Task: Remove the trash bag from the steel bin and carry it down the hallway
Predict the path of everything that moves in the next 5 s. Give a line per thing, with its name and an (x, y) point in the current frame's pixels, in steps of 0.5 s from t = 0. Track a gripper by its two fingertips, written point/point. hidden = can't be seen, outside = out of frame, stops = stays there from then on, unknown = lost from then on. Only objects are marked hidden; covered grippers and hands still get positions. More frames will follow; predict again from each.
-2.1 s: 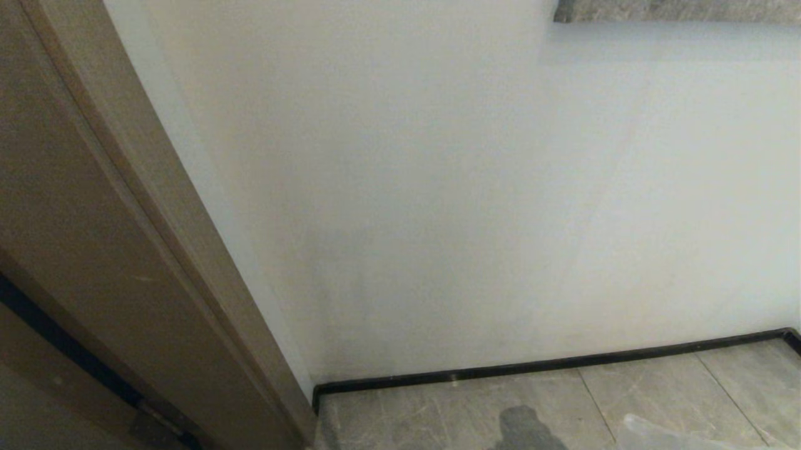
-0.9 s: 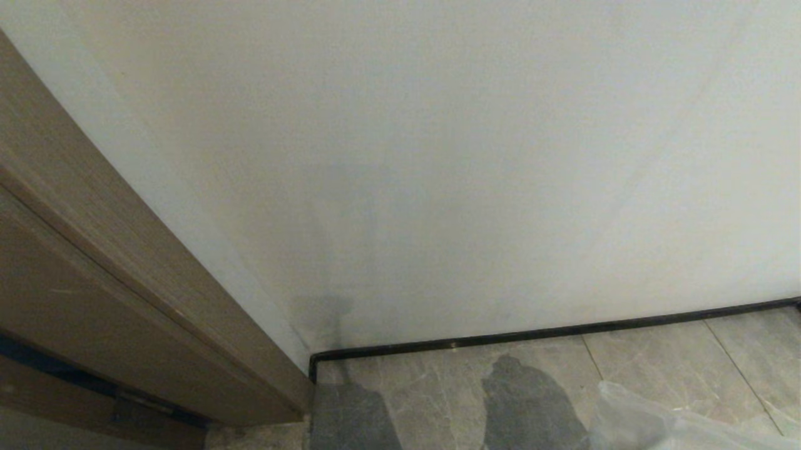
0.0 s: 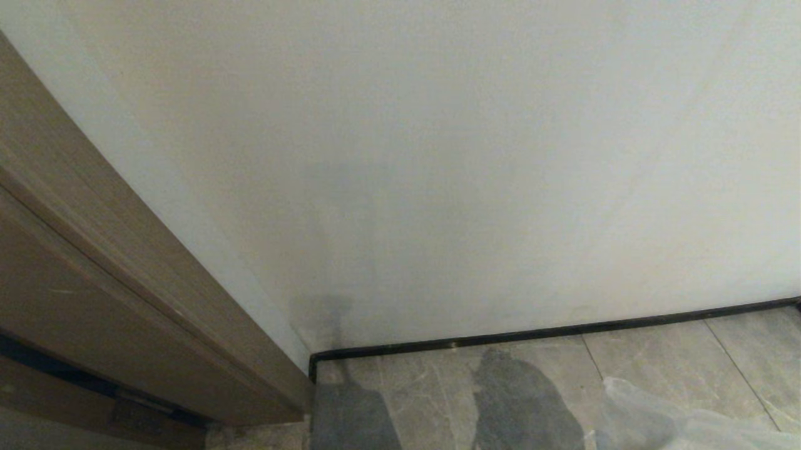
translucent plastic trash bag: (682, 429) (677, 428) (662, 415) (631, 393) (579, 364) (571, 361) stops
robot's right gripper: outside outside (746, 401)/(747, 400) (654, 348)/(655, 347) (606, 323)/(614, 316) (588, 333)/(615, 312) (646, 314)/(647, 313) (737, 335)/(739, 335) outside outside outside

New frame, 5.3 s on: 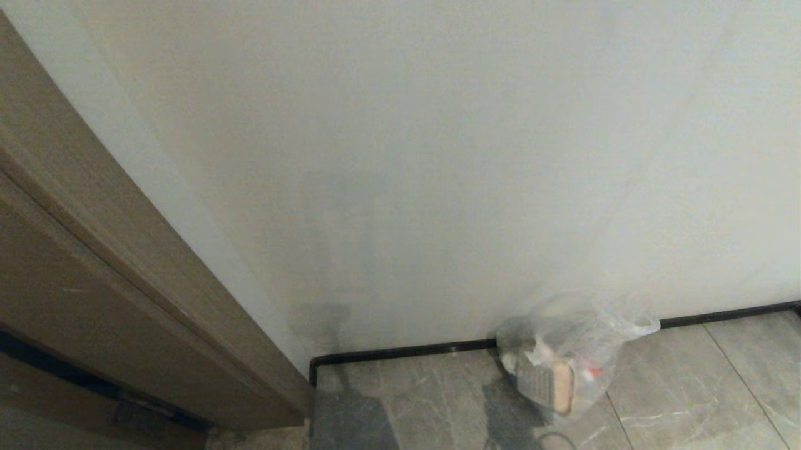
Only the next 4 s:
translucent plastic trash bag: (567, 360) (560, 374) (557, 385) (555, 392) stops

